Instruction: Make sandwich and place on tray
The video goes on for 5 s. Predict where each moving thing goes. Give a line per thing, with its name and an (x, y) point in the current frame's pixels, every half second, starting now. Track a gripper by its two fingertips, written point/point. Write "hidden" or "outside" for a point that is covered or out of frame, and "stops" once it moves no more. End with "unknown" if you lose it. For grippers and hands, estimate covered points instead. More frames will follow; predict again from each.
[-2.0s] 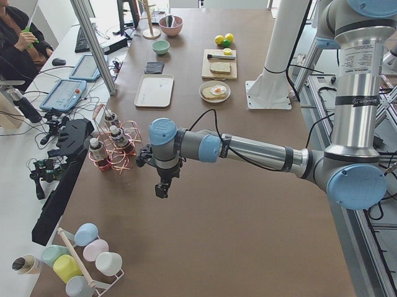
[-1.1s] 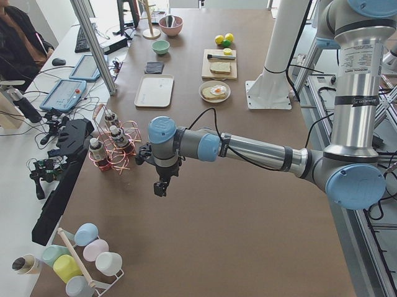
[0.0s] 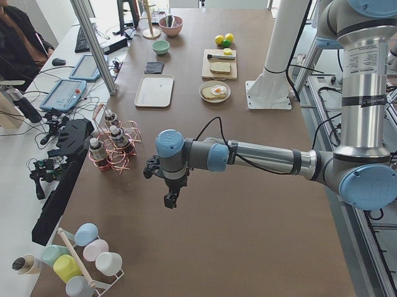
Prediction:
robot's left gripper: (174, 206)/(184, 187) (175, 209)/(185, 190) (175, 210)/(185, 190) (175, 209)/(184, 189) (175, 209)/(184, 189) (174, 208)/(184, 189) (173, 207)/(183, 188) (173, 206)/(182, 187) (165, 194)/(176, 176) (161, 166)/(173, 150) (159, 118)/(170, 105)
robot's right gripper: (203, 7)/(201, 2) (203, 7)/(201, 2) (203, 7)/(201, 2) (203, 7)/(201, 2) (203, 7)/(201, 2) (203, 7)/(201, 2) (202, 7)/(200, 2) (202, 7)/(200, 2) (201, 6)/(198, 1) (195, 5)/(193, 0) (189, 5)/outside

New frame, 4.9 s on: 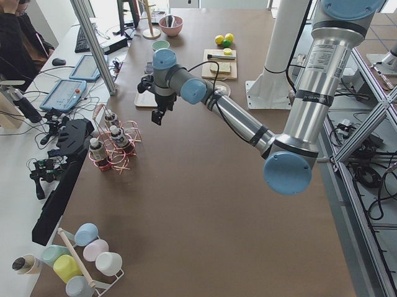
robot's left gripper: (159, 125)/(170, 112) (163, 97)/(173, 86) (167, 97)/(173, 84) (170, 97)/(175, 84) (172, 98)/(177, 85) (175, 98)/(178, 85) stops
robot's right gripper: (189, 4)/outside (186, 8)/(185, 2) (185, 15)/(185, 11) (187, 26)/(187, 23) (194, 41)/(195, 38) (205, 53)/(206, 50) (216, 62)/(215, 57) (219, 64)/(218, 61) stops

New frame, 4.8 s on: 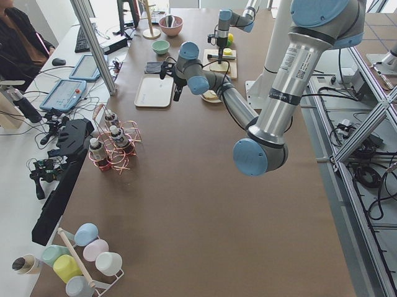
plain bread slice: (220, 67) (219, 65) (217, 63) (216, 71) (216, 79) (215, 85) (215, 87) stops
robot's left gripper: (175, 101)/(179, 87) (175, 101)/(179, 87) (175, 101)/(179, 88) (175, 102)/(179, 88) (175, 102)/(179, 89) (174, 104)/(178, 90) (174, 104)/(178, 91) (174, 103)/(178, 90) (181, 98)/(182, 84) (195, 95)/(196, 81) (210, 95)/(210, 82)
robot's right gripper: (219, 65)/(219, 64) (218, 61)/(219, 60) (216, 62)/(216, 62) (216, 70)/(216, 70) (216, 78)/(216, 78) (215, 82)/(215, 82) (216, 83)/(216, 83) (211, 78)/(212, 78) (202, 64)/(204, 64) (191, 54)/(193, 51) (187, 41)/(188, 36)

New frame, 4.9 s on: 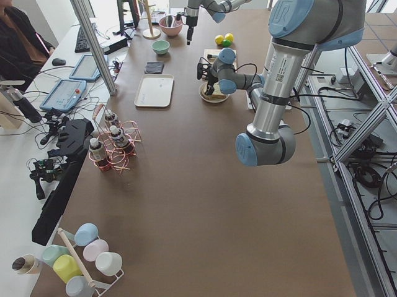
plain bread slice: (215, 90) (215, 90) (215, 90) (215, 90) (215, 90) (215, 90) (217, 89) (213, 86) (205, 81) (198, 76) (179, 75)
round white plate: (215, 92) (215, 92) (215, 92) (215, 92) (215, 92) (215, 92) (217, 91) (213, 88) (205, 83) (198, 79) (179, 77)
bread slice with fried egg: (214, 92) (214, 92) (214, 92) (214, 92) (214, 92) (214, 92) (216, 91) (213, 88) (205, 84) (198, 79) (179, 78)
robot's left gripper: (208, 95)/(208, 81) (212, 98)/(212, 86) (212, 101)/(212, 90) (211, 104)/(211, 96) (215, 105)/(215, 99) (215, 106)/(215, 101) (217, 103)/(217, 103) (216, 101)/(216, 100) (211, 98)/(211, 97) (201, 91)/(200, 90) (182, 88)/(182, 87)
robot's right gripper: (188, 43)/(189, 38) (184, 33)/(185, 28) (190, 34)/(192, 29) (193, 31)/(193, 25) (193, 26)/(193, 21) (193, 25)/(193, 21) (193, 25)/(193, 20) (192, 20)/(192, 15) (194, 9)/(193, 4) (198, 0)/outside outside

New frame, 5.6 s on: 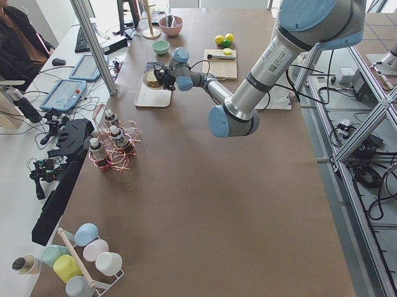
plain bread slice: (157, 77) (156, 81) (155, 85) stops
round white plate: (158, 79) (156, 83) (155, 87) stops
bread slice with fried egg: (157, 80) (156, 84) (155, 88) stops
robot's left gripper: (163, 91)/(163, 90) (160, 98)/(160, 98) (161, 100)/(160, 98) (158, 103)/(153, 92) (151, 103)/(147, 90) (152, 103)/(152, 89) (151, 107)/(153, 92) (149, 122)/(154, 105) (139, 151)/(149, 136) (133, 193)/(146, 177) (152, 209)/(164, 190)

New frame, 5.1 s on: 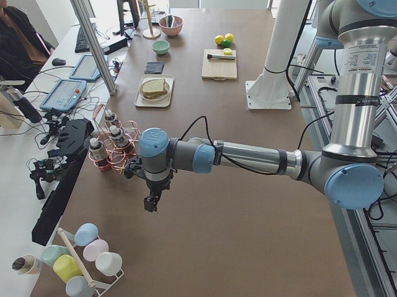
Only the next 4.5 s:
robot's left gripper: (154, 209)/(166, 190) (159, 210)/(170, 190) (159, 209)/(170, 189) (162, 208)/(172, 188) (163, 210)/(173, 189) stops
robot's right gripper: outside (190, 1)/outside (190, 4)/outside stops

